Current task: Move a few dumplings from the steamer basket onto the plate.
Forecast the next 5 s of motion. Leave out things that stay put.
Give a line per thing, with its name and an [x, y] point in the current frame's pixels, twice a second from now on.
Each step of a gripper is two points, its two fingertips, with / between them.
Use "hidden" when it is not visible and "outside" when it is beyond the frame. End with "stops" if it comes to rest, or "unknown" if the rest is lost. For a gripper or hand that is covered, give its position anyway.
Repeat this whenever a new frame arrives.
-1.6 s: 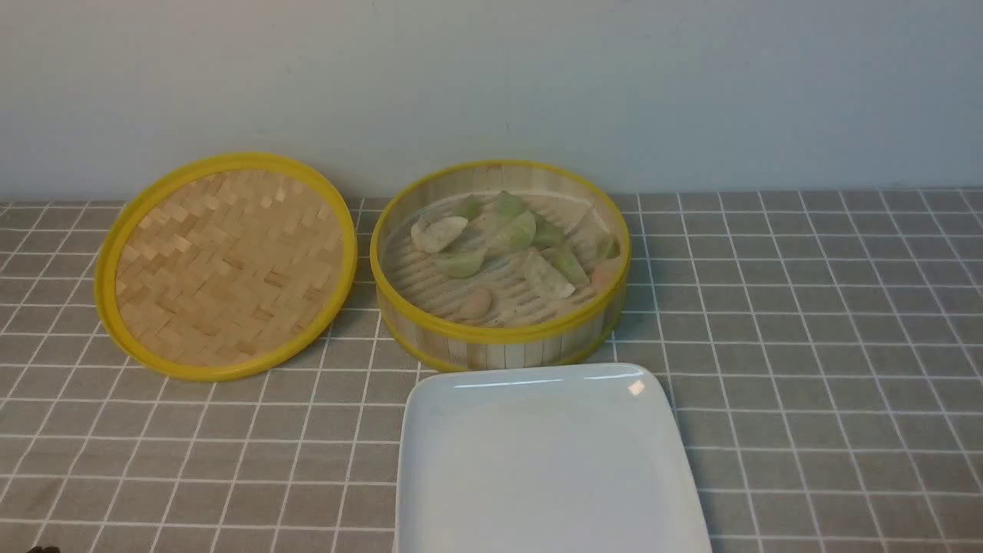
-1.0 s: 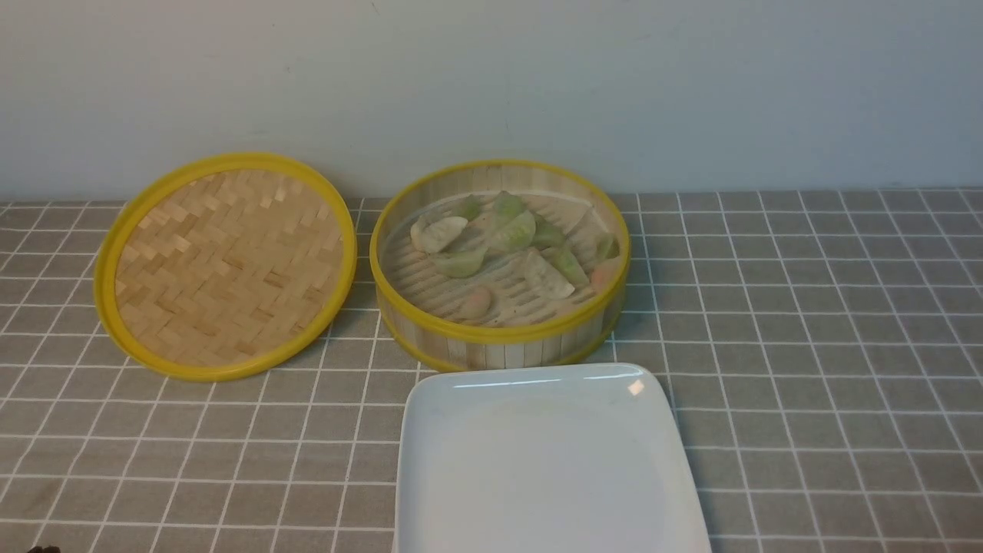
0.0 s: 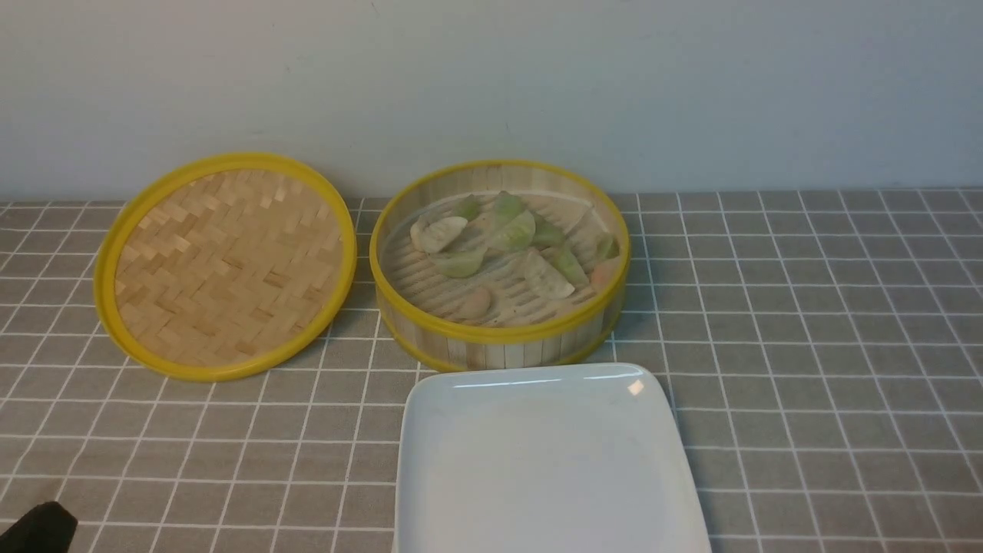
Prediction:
pink dumpling: [476, 303] [476, 303] [476, 303] [476, 303] [476, 303] [476, 303] hidden hidden [546, 445] stops
robot's left gripper: [63, 523]/[63, 523] outside [100, 253]/[100, 253] [360, 253]/[360, 253] [468, 266]/[476, 270] [459, 288]/[497, 306] [461, 257]/[477, 264] [521, 354]/[537, 365] [508, 379]/[543, 407] [372, 287]/[372, 287] [207, 428]/[207, 428]
robot's right gripper: outside outside outside outside outside outside outside outside outside [811, 203]/[812, 203] [586, 193]/[607, 186]

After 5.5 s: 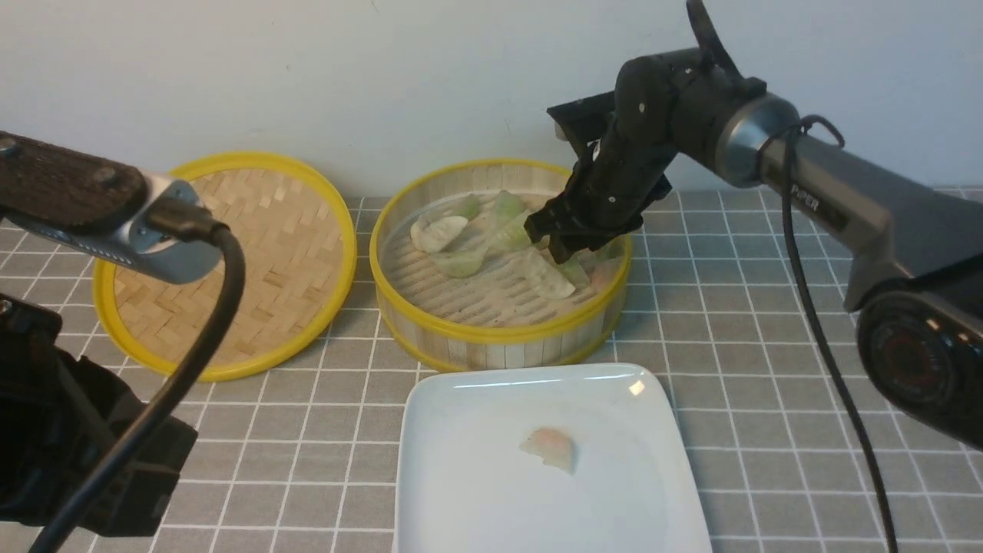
green dumpling: [565, 264] [569, 264] [582, 300] [604, 393] [592, 455] [590, 467] stops
robot's left gripper: [174, 449]/[174, 449] [189, 459]/[189, 459] [191, 461]/[191, 461] [197, 450]/[197, 450] [200, 445]/[200, 445] [253, 319]/[253, 319] [309, 304]/[309, 304] [314, 318]/[314, 318] [157, 311]/[157, 311] [139, 381]/[139, 381] [47, 395]/[47, 395]
robot's right gripper: [556, 252]/[585, 243] [558, 276]/[577, 270] [561, 198]/[581, 195] [596, 460]/[616, 452] [576, 446]/[635, 425] [763, 206]/[764, 206] outside outside stops

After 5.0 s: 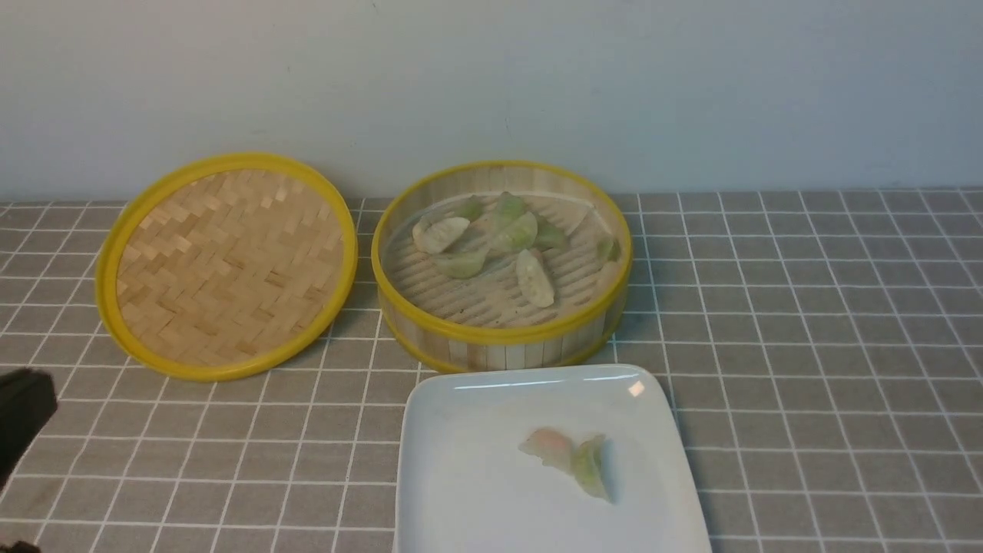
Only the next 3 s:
robot's left gripper: [47, 395]/[47, 395] outside stops

